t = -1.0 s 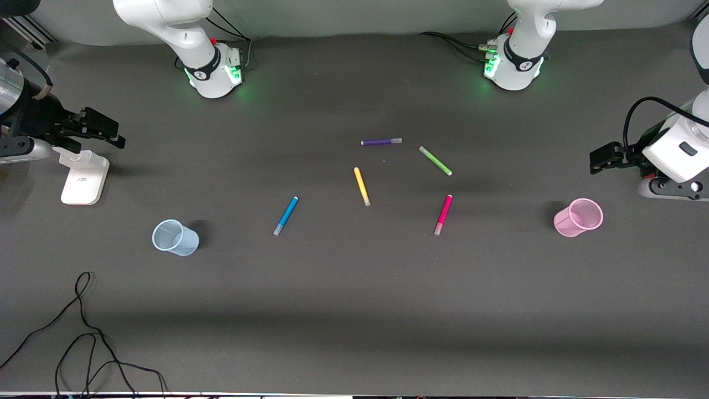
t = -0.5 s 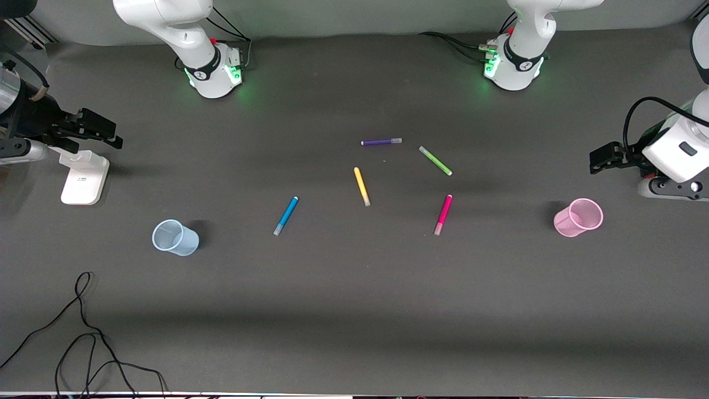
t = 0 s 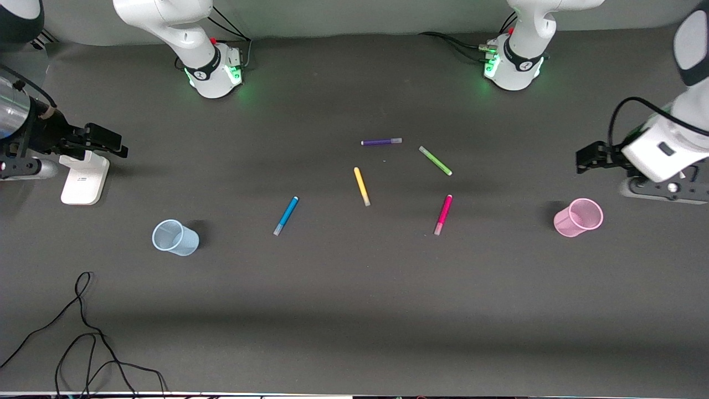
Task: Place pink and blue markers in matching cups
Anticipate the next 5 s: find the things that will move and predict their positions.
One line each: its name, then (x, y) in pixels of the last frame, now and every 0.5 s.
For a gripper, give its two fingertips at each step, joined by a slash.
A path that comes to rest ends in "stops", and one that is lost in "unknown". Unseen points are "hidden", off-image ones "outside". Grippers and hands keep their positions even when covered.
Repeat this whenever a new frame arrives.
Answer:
blue marker: (286, 216) (286, 216) (286, 216) (286, 216) (286, 216) (286, 216) (286, 216) (285, 216) (272, 214) (225, 207) (178, 201)
pink marker: (443, 215) (443, 215) (443, 215) (443, 215) (443, 215) (443, 215) (443, 215) (443, 215) (457, 213) (517, 206) (577, 198)
robot's left gripper: (580, 170)/(626, 174) (511, 156)/(554, 170) (470, 161)/(508, 178) (452, 178)/(485, 194) (441, 188)/(469, 203) (434, 192)/(460, 206) (433, 195)/(457, 208) (442, 203)/(449, 206) (448, 206)/(453, 208) (502, 197)/(508, 199) (599, 178)/(607, 178)
robot's right gripper: (85, 156)/(125, 153) (98, 151)/(137, 156) (175, 153)/(212, 162) (229, 176)/(258, 192) (267, 190)/(288, 210) (276, 195)/(296, 214) (287, 195)/(302, 209) (288, 198)/(299, 208) (289, 205)/(292, 208) (251, 211)/(255, 216) (156, 189)/(159, 195)

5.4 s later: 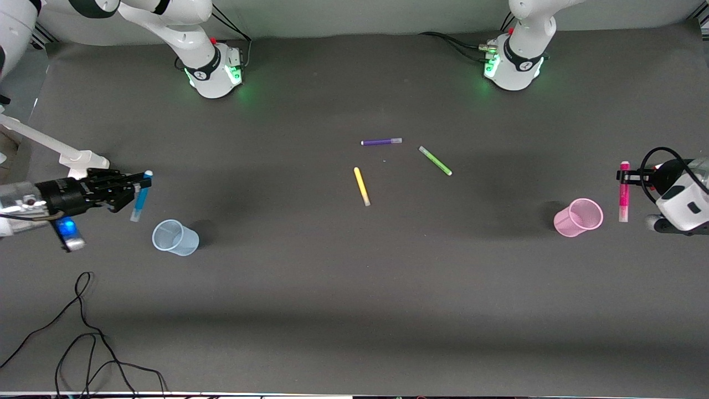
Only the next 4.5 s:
blue marker: (141, 196) (149, 196) (161, 207) (167, 215) (171, 222) (174, 230) (177, 236) stops
pink marker: (624, 192) (611, 187) (597, 194) (588, 198) (585, 204) (583, 210) (580, 216) stops
robot's left gripper: (619, 175)/(626, 175) (610, 171)/(618, 171) (598, 178)/(605, 178) (590, 181)/(596, 182) (584, 185)/(598, 186) (583, 191)/(617, 195) (606, 195)/(645, 197) (639, 187)/(681, 188) (624, 180)/(668, 179) (604, 168)/(651, 166)
robot's right gripper: (148, 177)/(151, 181) (153, 177)/(156, 180) (162, 190)/(165, 193) (170, 198)/(173, 201) (171, 201)/(174, 204) (156, 202)/(167, 214) (99, 198)/(119, 210) (72, 198)/(103, 207) (72, 166)/(108, 170) (85, 159)/(125, 161)

